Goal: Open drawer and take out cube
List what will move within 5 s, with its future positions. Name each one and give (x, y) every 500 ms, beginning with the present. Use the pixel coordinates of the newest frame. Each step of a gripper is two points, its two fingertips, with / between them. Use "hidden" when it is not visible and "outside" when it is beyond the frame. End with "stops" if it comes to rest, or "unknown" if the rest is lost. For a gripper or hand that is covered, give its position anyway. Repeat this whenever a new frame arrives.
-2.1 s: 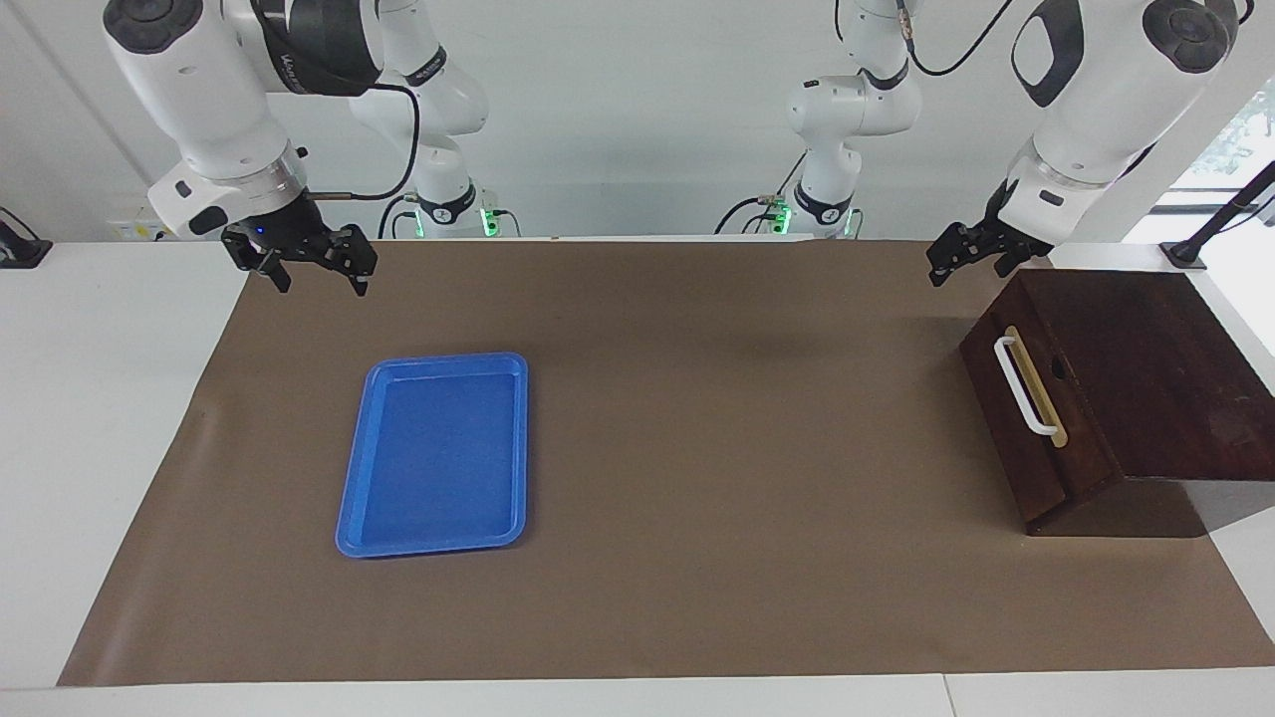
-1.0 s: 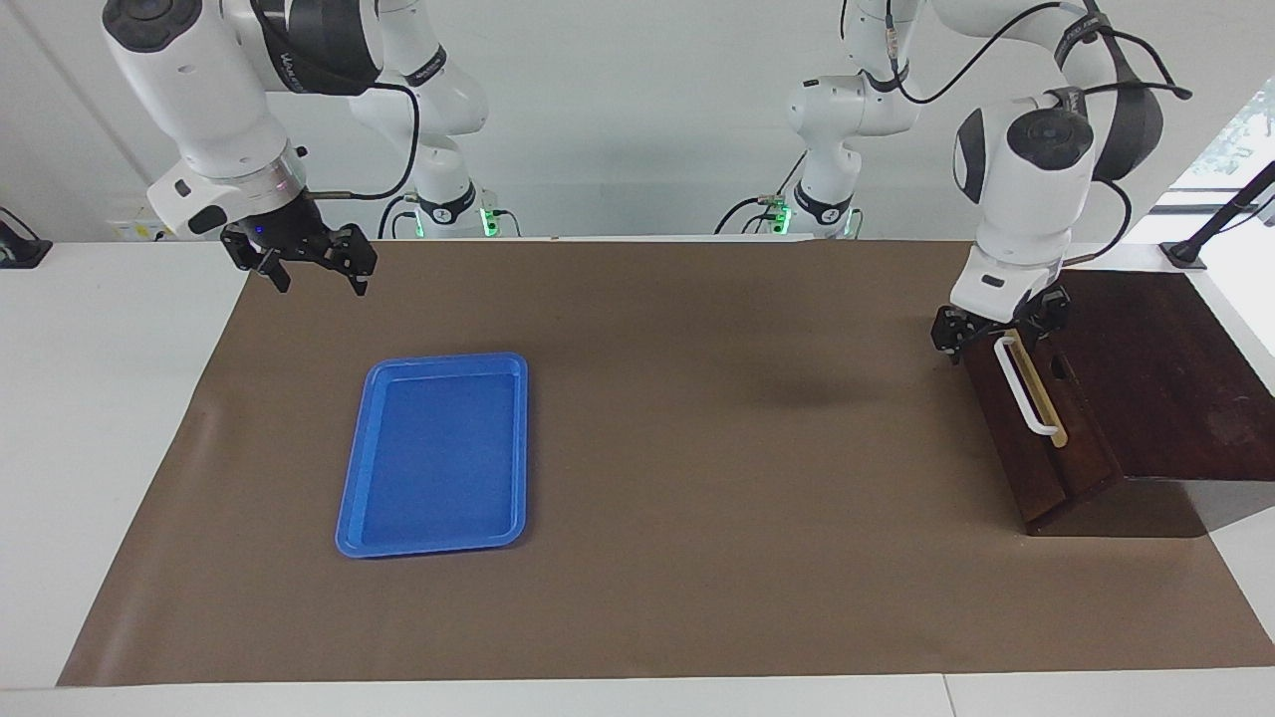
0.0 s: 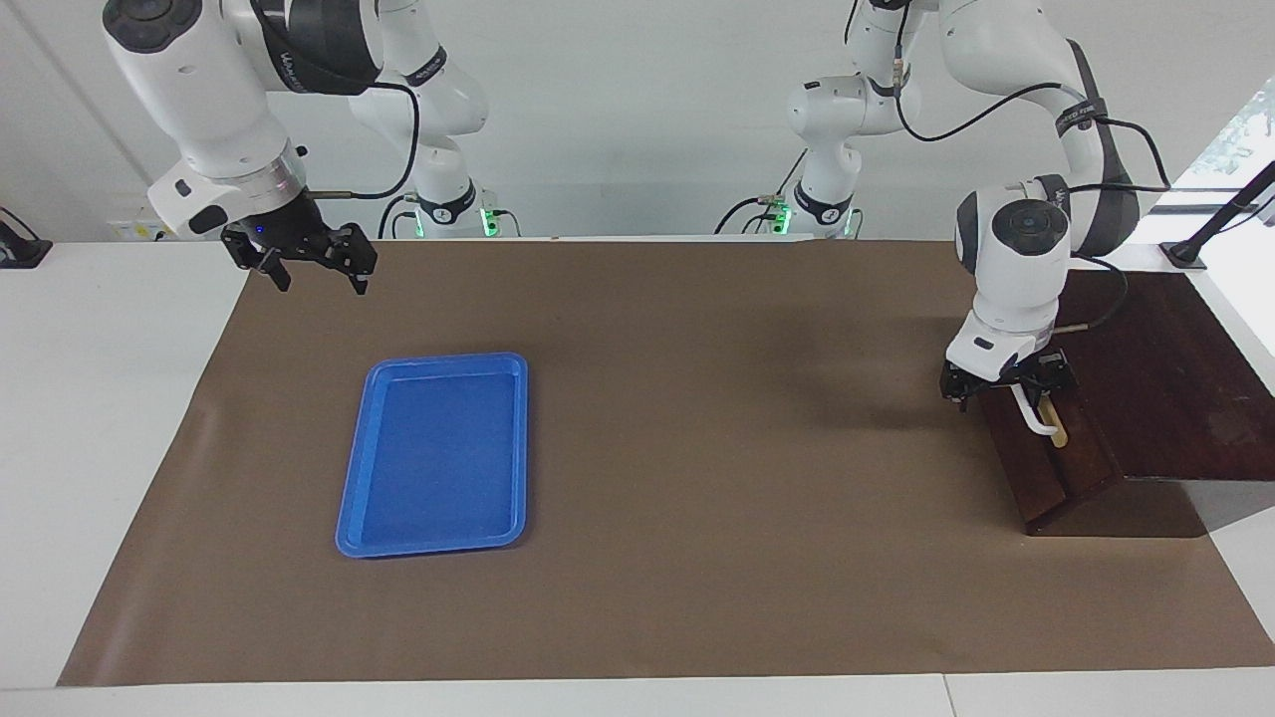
wooden drawer with white handle: (1108, 394) (1100, 395) (1038, 396) (1007, 398) stops
yellow cube: hidden hidden (1026, 379) (995, 378) (988, 382) (988, 382) (988, 382) (990, 384) (990, 384) (986, 386) (1003, 377)
robot's left gripper: (967, 407)/(1033, 401) (958, 410)/(1023, 405) (869, 413)/(930, 407) (851, 412)/(911, 406) (844, 408)/(903, 399) (948, 393)/(1004, 369) (979, 395)/(1028, 371) (970, 388)/(1019, 367) (972, 388)/(1023, 368) (978, 392)/(1010, 379) (993, 387)/(1024, 375)

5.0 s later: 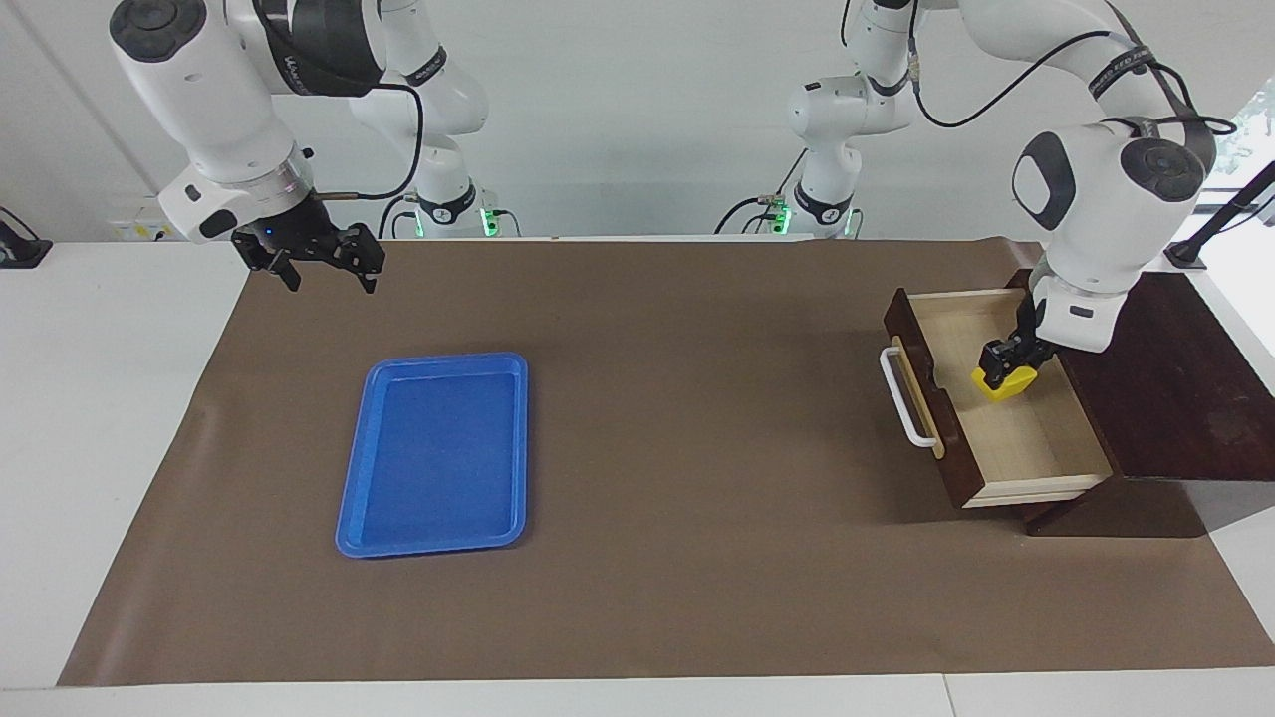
wooden drawer with white handle: (1000, 402) (1000, 402) (1000, 402) (1000, 402) (1000, 402) (1000, 402) (1000, 402) (1000, 402) (1000, 402) (1015, 401) (1051, 399)
yellow cube: (1004, 376) (913, 355) (787, 343) (707, 335) (675, 329) (673, 329) (673, 331) (673, 330) (675, 329) (650, 340) (586, 361)
robot's left gripper: (995, 384)/(1025, 372) (899, 365)/(916, 341) (803, 361)/(796, 331) (713, 350)/(702, 322) (686, 341)/(676, 314) (685, 342)/(674, 315) (686, 344)/(674, 317) (685, 344)/(674, 317) (691, 345)/(678, 315) (796, 389)/(774, 340) (946, 433)/(928, 383)
robot's right gripper: (298, 284)/(368, 287) (390, 278)/(443, 295) (536, 291)/(571, 324) (611, 297)/(632, 339) (629, 325)/(647, 370) (641, 320)/(660, 365) (652, 312)/(673, 357) (659, 324)/(672, 354) (663, 326)/(675, 352) (644, 341)/(653, 369) (523, 391)/(521, 423)

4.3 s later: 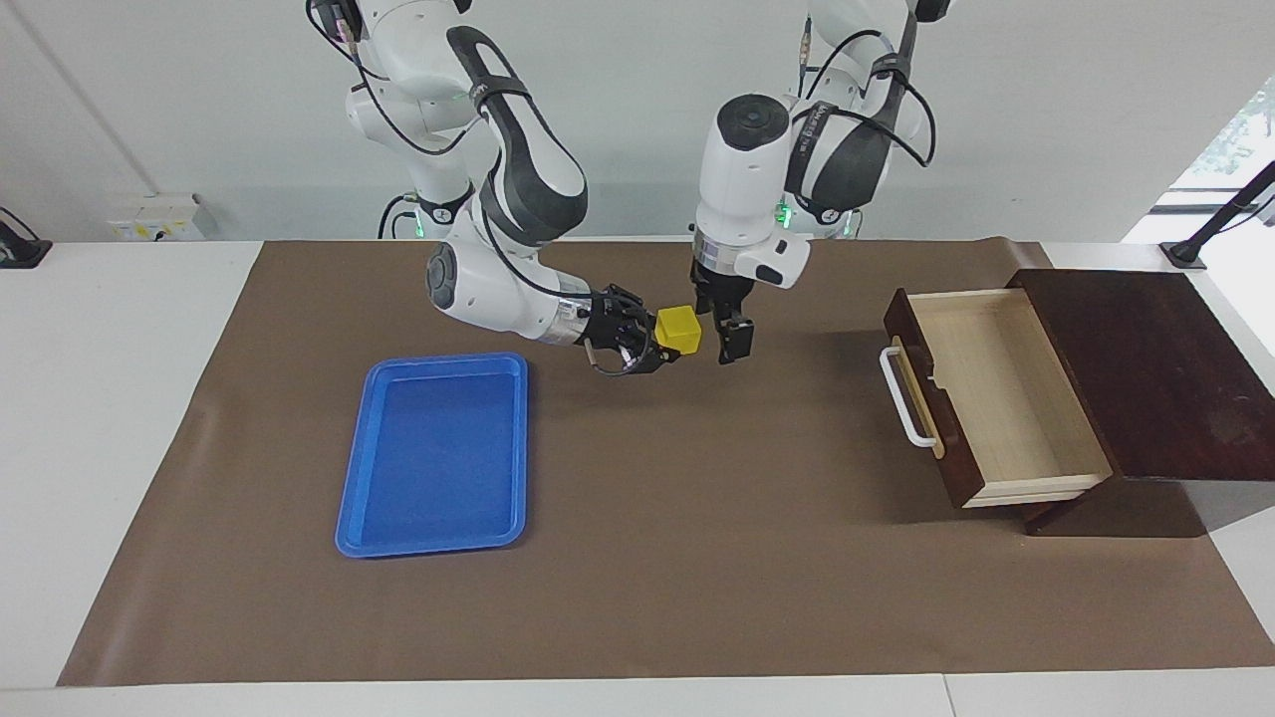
wooden drawer with white handle: (1000, 402) (1036, 400) (1072, 397) (1108, 394) stops
yellow cube: (677, 331) (613, 352) (548, 373) (484, 394) stops
robot's left gripper: (726, 362)/(703, 316) (902, 421)/(880, 370) (985, 428)/(970, 378) (1053, 420)/(1037, 372) (1012, 377)/(1018, 329) (937, 316)/(989, 292) (911, 285)/(968, 272) (911, 281)/(969, 271) (913, 276)/(970, 267) (912, 274)/(970, 264) (928, 272)/(985, 261)
robot's right gripper: (663, 328)/(674, 355) (569, 372)/(570, 404) (488, 397)/(486, 428) (481, 388)/(480, 416) (481, 384)/(481, 411) (469, 373)/(472, 418) (402, 355)/(435, 386) (332, 355)/(398, 354) (303, 258)/(376, 256) (307, 282)/(379, 279) (303, 277)/(375, 274)

